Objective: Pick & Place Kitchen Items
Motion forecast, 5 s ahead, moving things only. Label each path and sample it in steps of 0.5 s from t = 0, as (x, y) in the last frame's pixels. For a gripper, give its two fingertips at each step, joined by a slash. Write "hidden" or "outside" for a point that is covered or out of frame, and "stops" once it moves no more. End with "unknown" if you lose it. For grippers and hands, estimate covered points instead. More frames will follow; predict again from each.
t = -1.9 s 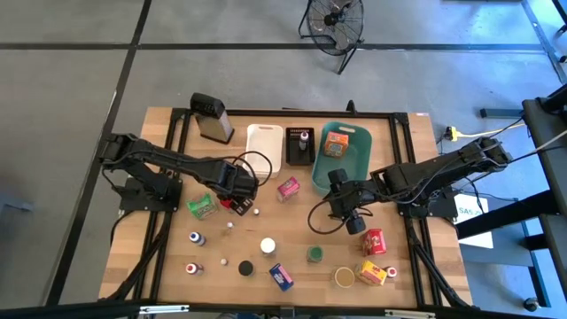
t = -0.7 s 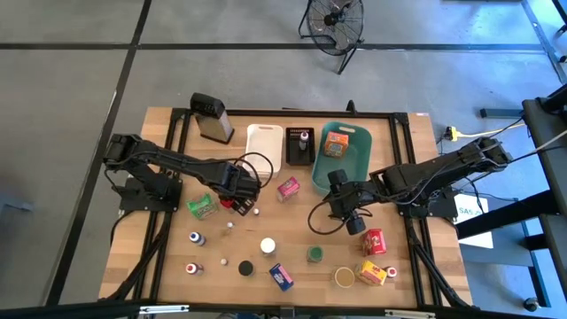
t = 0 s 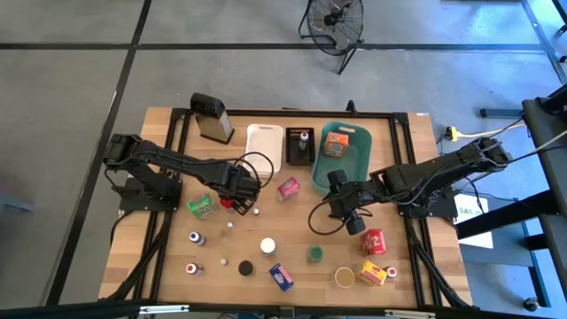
red-lidded spice tin: (228, 203) (228, 203) (228, 203) (228, 202) (231, 197) (232, 187) (241, 166) (258, 140) (262, 136) stops
robot's left gripper: (228, 190)/(238, 200) (226, 190)/(238, 201) (227, 195)/(238, 205) (229, 196)/(237, 204) (233, 192)/(239, 201) (232, 178)/(238, 189) (239, 158)/(245, 169) (257, 130)/(261, 141) (263, 128)/(264, 139) (261, 125)/(263, 135) (257, 127)/(258, 137)
robot's right gripper: (328, 216)/(323, 201) (328, 215)/(323, 201) (328, 214)/(323, 200) (327, 212)/(322, 197) (327, 212)/(322, 197) (330, 220)/(324, 205) (331, 227)/(325, 213) (334, 238)/(327, 224) stops

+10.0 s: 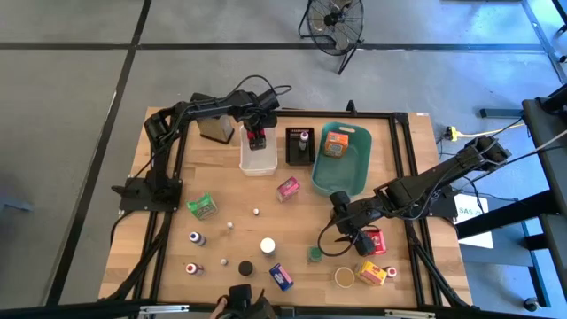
robot's left gripper: (259, 127)/(261, 141) (256, 125)/(258, 138) (256, 135)/(257, 149) (250, 145)/(251, 160) (244, 147)/(246, 162) (245, 143)/(247, 158) (245, 143)/(248, 158) (246, 140)/(249, 156) (246, 141)/(250, 156) (252, 136)/(255, 151) (255, 131)/(259, 146)
robot's right gripper: (336, 241)/(329, 227) (336, 241)/(329, 227) (336, 241)/(329, 227) (336, 242)/(329, 228) (333, 242)/(326, 227) (331, 241)/(324, 225) (334, 243)/(326, 224) (350, 270)/(340, 250) (365, 283)/(371, 269) (374, 286)/(383, 272) (372, 282)/(380, 267)

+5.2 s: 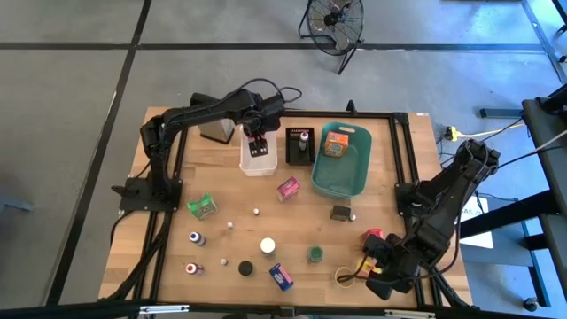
yellow box: (369, 271) (366, 270) (364, 271) (363, 272) (364, 273) (365, 274) (370, 274) (377, 265) (369, 244) (348, 197) (361, 149)
robot's left gripper: (257, 130)/(260, 145) (256, 130)/(259, 144) (256, 130)/(260, 144) (256, 130)/(260, 144) (258, 129)/(262, 143) (259, 129)/(262, 143) (259, 129)/(262, 143) (259, 129)/(262, 143) (239, 134)/(244, 148) (243, 144)/(247, 159) (235, 161)/(237, 178)
robot's right gripper: (369, 283)/(376, 267) (371, 279)/(378, 262) (367, 279)/(376, 262) (366, 278)/(374, 261) (367, 276)/(373, 262) (368, 277)/(372, 268) (373, 280)/(377, 270) (379, 276)/(384, 266) (375, 254)/(378, 243) (359, 205)/(360, 193) (378, 154)/(381, 143)

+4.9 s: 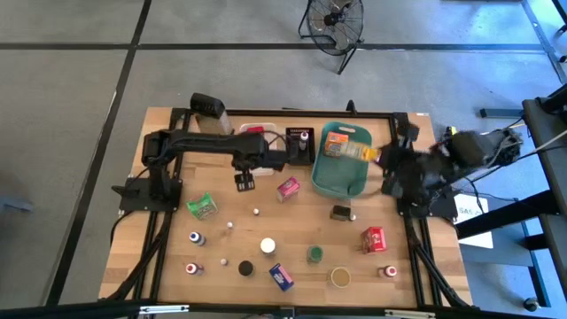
yellow box: (360, 152) (364, 140) (361, 137) (359, 139) (357, 140) (356, 142) (356, 145) stops
robot's left gripper: (236, 159)/(238, 175) (238, 162)/(240, 179) (242, 153)/(245, 171) (242, 153)/(245, 171) (241, 159)/(244, 177) (241, 163)/(243, 181) (241, 163)/(243, 181) (241, 163)/(243, 181) (241, 163)/(243, 181) (241, 157)/(244, 175) (240, 168)/(243, 186)
robot's right gripper: (373, 161)/(376, 150) (376, 148)/(379, 139) (373, 143)/(376, 135) (367, 143)/(369, 136) (360, 142)/(362, 135) (360, 144)/(362, 138) (360, 148)/(362, 142) (360, 150)/(364, 139) (364, 149)/(369, 136) (370, 139)/(377, 126) (361, 149)/(365, 134)

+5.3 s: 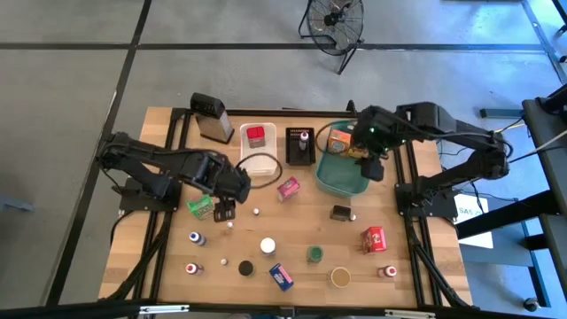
robot's left gripper: (230, 185)/(232, 203) (210, 210)/(219, 227) (194, 231)/(207, 244) (187, 239)/(202, 250) (173, 232)/(188, 241) (181, 234)/(196, 243) (183, 232)/(198, 241) (185, 231)/(200, 239) (187, 233)/(202, 243) stops
robot's right gripper: (354, 165)/(356, 148) (347, 182)/(345, 164) (347, 184)/(344, 167) (342, 186)/(338, 169) (339, 187)/(334, 170) stops

